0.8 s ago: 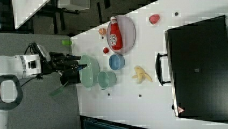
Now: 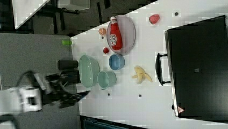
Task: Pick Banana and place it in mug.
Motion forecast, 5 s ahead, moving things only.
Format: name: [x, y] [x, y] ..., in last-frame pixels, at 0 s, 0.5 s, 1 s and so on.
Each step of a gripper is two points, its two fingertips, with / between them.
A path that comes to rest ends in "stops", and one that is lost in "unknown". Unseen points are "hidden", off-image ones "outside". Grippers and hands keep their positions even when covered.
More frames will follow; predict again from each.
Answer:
yellow peeled toy banana: [141, 74] [142, 75] [142, 75] [142, 75] [138, 73] [127, 74] [113, 76] [99, 77] [91, 82] [87, 87] [98, 79]
black robot gripper: [74, 75]/[90, 92] [98, 76]/[109, 87] [121, 77]/[128, 83] [145, 77]/[147, 79] [143, 77]/[144, 78] [132, 78]/[134, 79] [118, 81]/[120, 82] [104, 83]/[106, 84] [96, 88]/[97, 88] [91, 92]/[92, 93] [100, 84]/[101, 85]

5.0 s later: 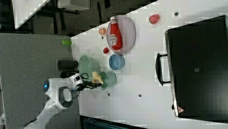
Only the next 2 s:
yellow peeled toy banana: [97, 78] [105, 81] [108, 83] stops
black robot gripper: [100, 84]/[102, 85] [94, 81]/[100, 85] [79, 81]/[88, 88] [59, 84]/[70, 93] [73, 81]/[84, 98]

